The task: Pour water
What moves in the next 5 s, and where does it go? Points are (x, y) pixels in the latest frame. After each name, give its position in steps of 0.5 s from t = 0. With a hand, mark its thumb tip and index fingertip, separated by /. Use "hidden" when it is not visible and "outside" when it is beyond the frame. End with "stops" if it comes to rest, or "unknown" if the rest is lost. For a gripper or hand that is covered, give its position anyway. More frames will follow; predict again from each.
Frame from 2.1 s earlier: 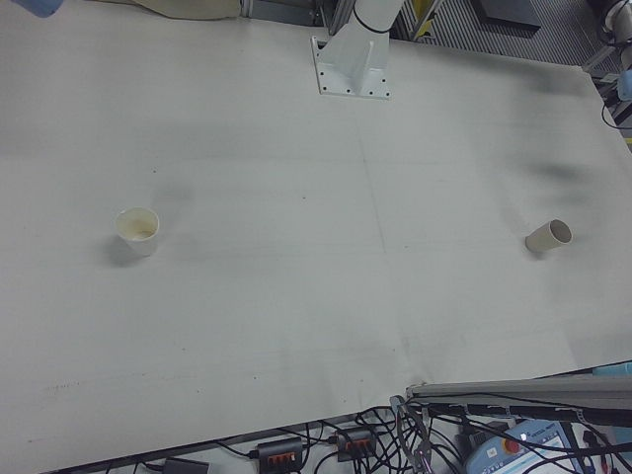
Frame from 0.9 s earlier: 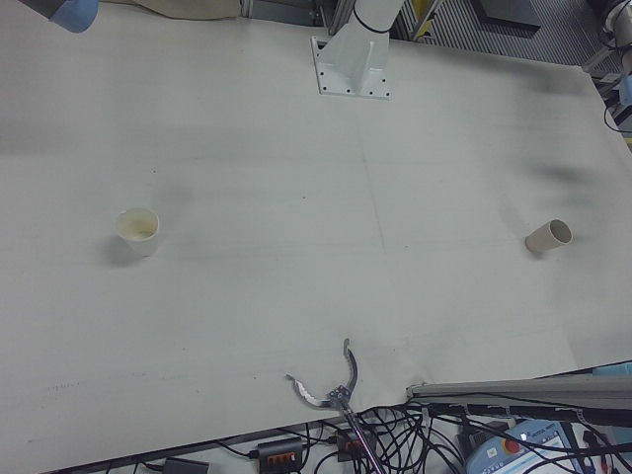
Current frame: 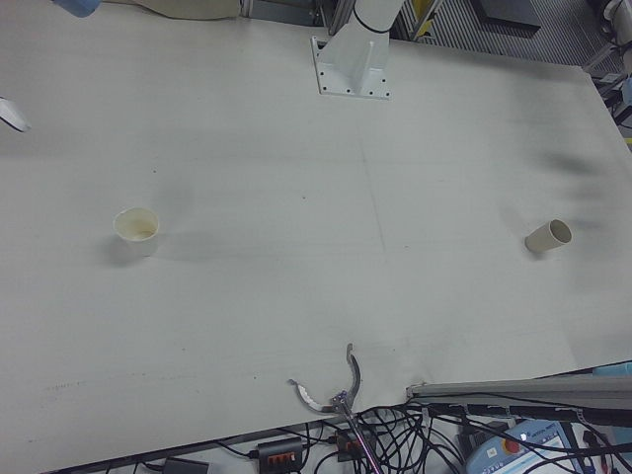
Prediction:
right robot hand: outside (625, 156)/(630, 212) (607, 165)/(630, 223) (585, 183)/(629, 241) (574, 202)/(623, 259) (561, 206)/(605, 263) (547, 209)/(586, 267) (540, 211)/(577, 269) stops

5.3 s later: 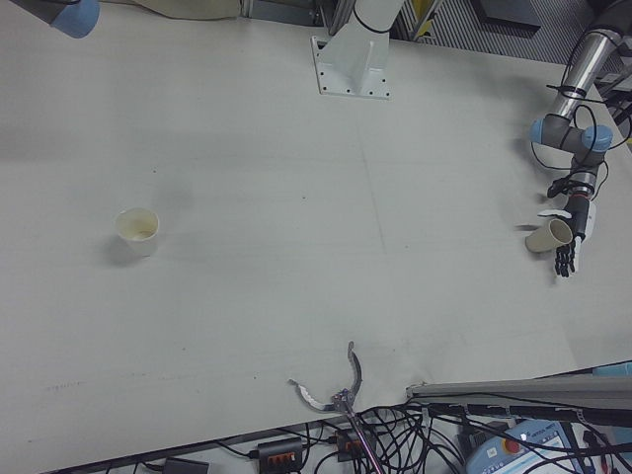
beige paper cup: (548, 236) (548, 236) (548, 236) (548, 235) (549, 234) (549, 233) (552, 232) (556, 230) (564, 226) (572, 221) (576, 219)
right robot hand: (538, 214)/(575, 272) (539, 214)/(563, 264) (540, 214)/(551, 256) (541, 215)/(544, 251) (541, 218)/(544, 250) (541, 222)/(543, 249) (542, 221)/(544, 247) (544, 220)/(546, 244) (550, 216)/(552, 239) (558, 211)/(560, 235) (564, 208)/(565, 234)

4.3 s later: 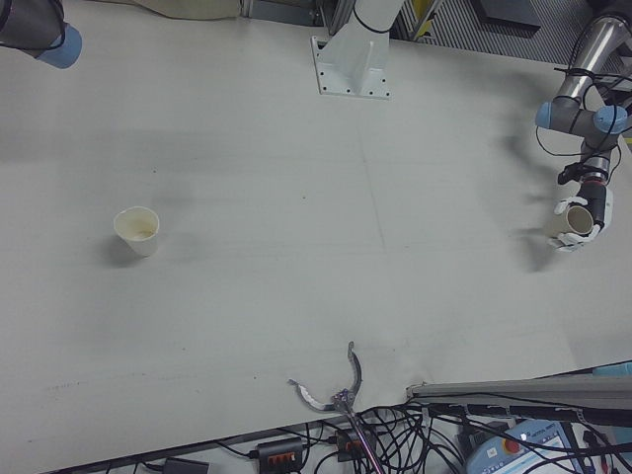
beige paper cup: (570, 222) (574, 220) (579, 218) stops
left robot hand: outside outside outside (64, 197)/(33, 305) (39, 197)/(15, 305) (23, 198)/(3, 306) (58, 198)/(22, 301) (94, 198)/(42, 297) (118, 201)/(59, 294) (127, 204)/(77, 290) (143, 204)/(101, 286)
right robot hand: (556, 212)/(558, 236) (562, 210)/(563, 234) (568, 207)/(568, 233) stops

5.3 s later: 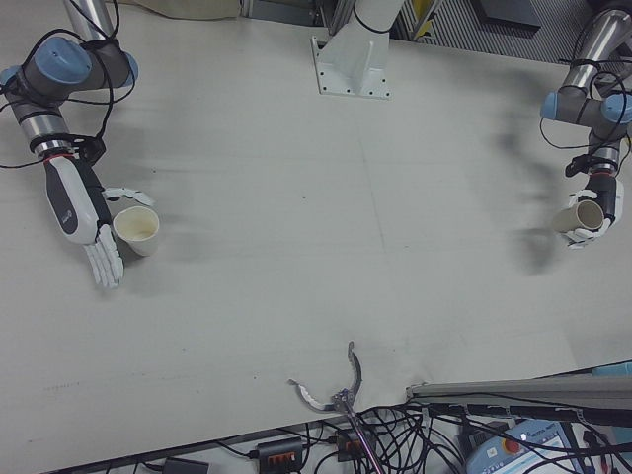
white paper cup: (138, 231) (139, 230) (143, 228) (149, 222) (148, 215) (168, 202) (215, 179) (263, 156) (323, 149) (384, 143) (442, 136)
beige paper cup: (579, 217) (578, 218) (578, 218) (579, 218) (579, 219) (575, 218) (566, 214) (555, 209) (524, 191) (494, 173) (464, 156)
left robot hand: (153, 203)/(117, 283) (157, 204)/(131, 279) (162, 204)/(144, 274) (168, 202)/(155, 262) (164, 197)/(154, 243) (178, 183)/(173, 233) (213, 153)/(223, 217) (251, 124)/(273, 201) (319, 120)/(340, 188) (387, 116)/(407, 174) (453, 112)/(472, 161)
right robot hand: (569, 205)/(568, 231) (568, 205)/(568, 232) (568, 205)/(568, 232) (569, 205)/(569, 233) (569, 206)/(569, 234) (565, 204)/(566, 232) (557, 199)/(559, 227) (546, 193)/(550, 221) (516, 173)/(519, 206) (486, 153)/(487, 190) (457, 133)/(457, 175)

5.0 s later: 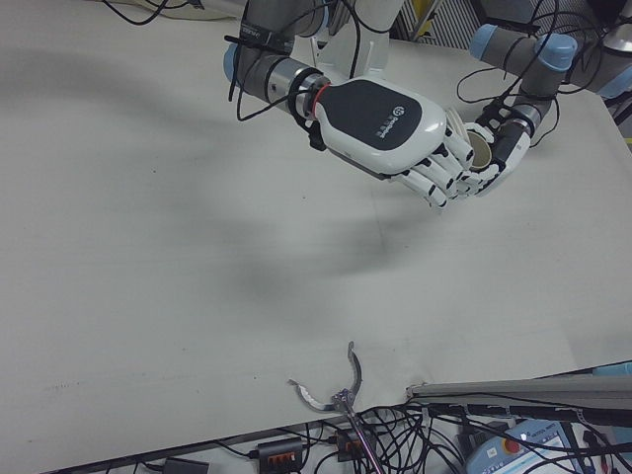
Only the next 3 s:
white paper cup: (441, 136) (458, 129) (476, 123) (434, 125) (346, 140) (214, 173) (81, 207)
beige paper cup: (464, 156) (461, 157) (457, 158) (492, 179) (538, 205) (568, 219) (598, 233)
left robot hand: (452, 113)/(471, 162) (470, 107)/(495, 150) (488, 101)/(519, 137) (440, 98)/(469, 157) (346, 104)/(361, 188) (212, 127)/(198, 213) (78, 151)/(35, 239)
right robot hand: (457, 133)/(457, 175) (455, 135)/(453, 173) (453, 136)/(449, 171) (485, 160)/(484, 193) (528, 188)/(531, 221) (558, 203)/(560, 236) (588, 218)/(589, 251)

